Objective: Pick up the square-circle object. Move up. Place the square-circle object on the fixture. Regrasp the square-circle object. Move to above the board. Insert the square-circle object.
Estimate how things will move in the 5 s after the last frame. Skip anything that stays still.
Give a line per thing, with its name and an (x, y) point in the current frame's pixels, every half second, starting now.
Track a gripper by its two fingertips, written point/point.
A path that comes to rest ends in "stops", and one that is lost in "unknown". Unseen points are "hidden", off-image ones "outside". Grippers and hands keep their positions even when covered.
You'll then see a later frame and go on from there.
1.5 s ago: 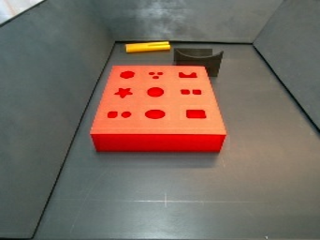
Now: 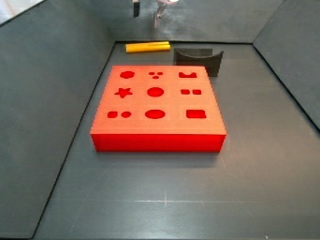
yellow square-circle peg: (147, 47) (147, 47) (147, 47) (147, 47) (147, 47) (148, 47) (148, 48) (148, 48) (149, 45) (149, 32) (148, 20)
gripper: (157, 26)/(138, 18) (154, 31)/(141, 21) (160, 41)/(151, 30) (164, 47)/(158, 36) (167, 54)/(164, 44) (166, 56)/(163, 46) (166, 53)/(164, 48) (165, 53)/(164, 48) (166, 49)/(165, 44) (167, 37)/(166, 33) (168, 22)/(167, 19)

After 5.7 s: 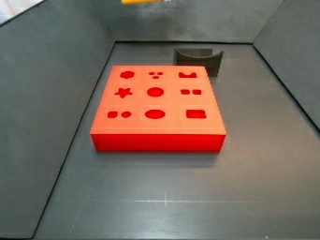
yellow square-circle peg: (145, 0) (146, 0) (171, 1) (187, 1) (202, 0) (201, 0) (200, 5) (202, 17) (201, 33) (200, 48) (199, 54)
gripper: outside outside outside outside (212, 2)/(197, 4) (208, 2)/(194, 3) (207, 7)/(192, 7) (203, 35)/(190, 35) (203, 56)/(190, 56) (210, 62)/(183, 62) (215, 44)/(186, 45)

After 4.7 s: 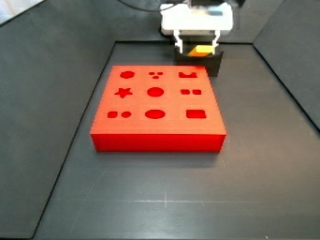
gripper: (212, 56)/(184, 56) (216, 35)/(187, 36) (211, 27)/(181, 27) (193, 26)/(162, 26) (176, 32)/(145, 31) (171, 50)/(142, 43) (168, 57)/(145, 44) (164, 59)/(151, 39) (161, 59)/(158, 35) (165, 59)/(165, 34) (177, 60)/(178, 34)

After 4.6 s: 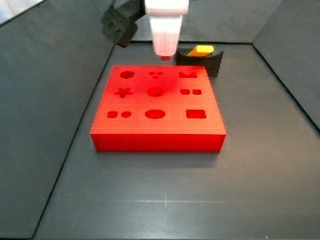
yellow square-circle peg: (199, 54) (199, 54) (199, 54) (199, 51) (200, 45) (200, 36) (198, 18) (197, 1) (177, 1) (149, 4) (140, 6)
gripper: (166, 59)/(167, 34) (180, 60)/(180, 34) (191, 60)/(190, 34) (199, 60)/(198, 34) (205, 60)/(204, 34) (204, 40)/(203, 28) (204, 11)/outside outside outside outside outside

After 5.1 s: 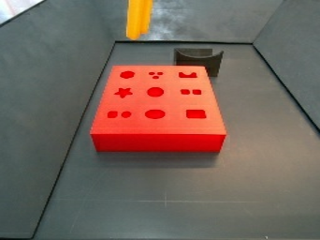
yellow square-circle peg: (139, 7) (142, 9) (144, 11) (127, 19) (125, 34) (126, 54) (124, 64) (114, 70) (113, 74) (111, 81) (112, 96)
gripper: outside outside outside outside (140, 3)/outside (137, 39)/(125, 30) (129, 52)/(127, 42) (116, 58)/(119, 47) (115, 63)/(118, 51) (111, 70)/(115, 59) (112, 90)/(117, 77)

